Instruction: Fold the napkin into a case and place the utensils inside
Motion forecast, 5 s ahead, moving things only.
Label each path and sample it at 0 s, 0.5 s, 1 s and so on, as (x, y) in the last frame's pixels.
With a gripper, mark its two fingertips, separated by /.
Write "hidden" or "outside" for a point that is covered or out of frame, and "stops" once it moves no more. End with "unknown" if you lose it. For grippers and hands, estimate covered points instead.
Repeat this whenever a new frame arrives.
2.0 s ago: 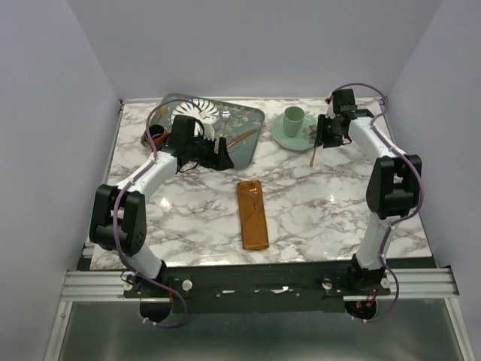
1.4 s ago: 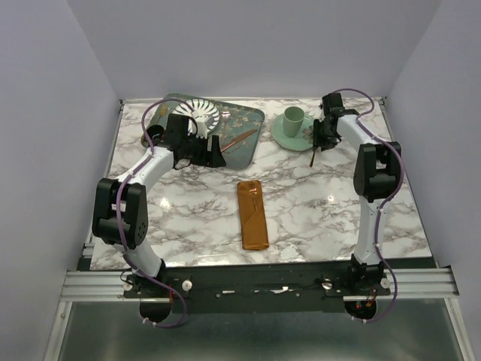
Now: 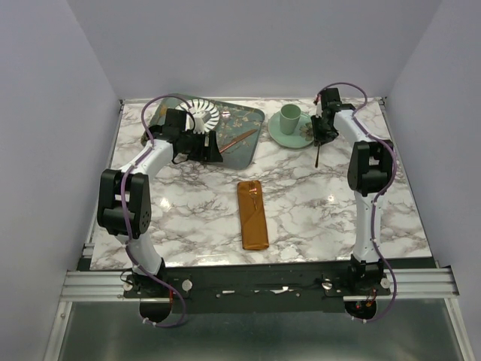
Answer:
gold spoon: (319, 146) (325, 145) (328, 144) (332, 141) (337, 137) (315, 143) (282, 155) (277, 166) (270, 169) (247, 168) (239, 162)
robot's left gripper: (207, 157)/(222, 159) (204, 156)/(218, 157) (204, 156)/(218, 157) (204, 156)/(218, 158) (203, 153)/(218, 155) (209, 135)/(224, 136) (242, 130)/(254, 132) (252, 138)/(262, 139) (256, 143)/(256, 143) (234, 139)/(234, 139) (232, 133)/(232, 133)
robot's right gripper: (316, 145)/(321, 145) (324, 144)/(325, 144) (328, 146)/(330, 146) (331, 145)/(331, 145) (335, 151)/(335, 151) (323, 136)/(323, 136) (280, 158)/(280, 158) (276, 165)/(276, 165) (268, 173)/(274, 168) (272, 175)/(283, 170) (268, 177)/(273, 177)

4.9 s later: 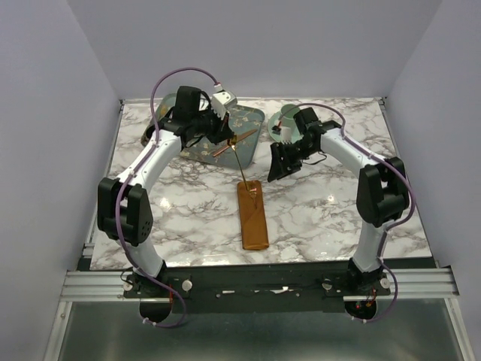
gold spoon: (240, 163) (234, 159) (234, 161) (235, 163) (235, 164) (236, 167) (237, 179) (241, 196) (244, 199) (245, 196) (244, 192)
robot's left gripper: (232, 134)/(232, 134) (227, 132)/(227, 132) (227, 135)/(227, 135) (228, 139)/(228, 139) (227, 139)/(227, 139) (228, 141)/(228, 141) (233, 153)/(233, 153) (241, 166)/(241, 166) (246, 170)/(246, 170) (246, 162)/(246, 162) (245, 164)/(245, 164)
robot's right gripper: (269, 180)/(277, 179) (256, 170)/(256, 170) (253, 175)/(253, 175) (251, 178)/(251, 178) (251, 182)/(251, 182) (251, 185)/(252, 185) (256, 171)/(265, 168) (268, 165)/(284, 163) (268, 167)/(284, 164) stops

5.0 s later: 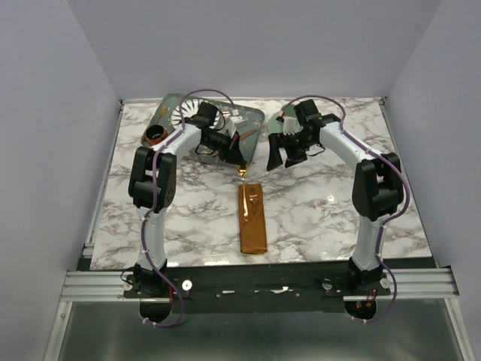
gold spoon: (244, 193) (245, 201) (245, 209) (245, 213) (246, 215) (246, 214) (248, 215) stops
robot's left gripper: (245, 164)/(245, 164) (246, 179)/(246, 179) (247, 183)/(247, 183) (247, 190)/(247, 190) (247, 193)/(247, 193) (245, 188)/(248, 191) (247, 189)/(247, 191) (244, 191)/(247, 196) (243, 182)/(247, 192) (203, 128)/(220, 140) (175, 163)/(196, 170)
robot's right gripper: (268, 169)/(285, 167) (269, 169)/(285, 167) (269, 169)/(285, 167) (269, 169)/(285, 167) (269, 169)/(285, 167) (268, 169)/(285, 167) (269, 169)/(285, 167) (269, 172)/(285, 170) (269, 173)/(286, 171) (304, 152)/(321, 150) (323, 182)/(342, 182)

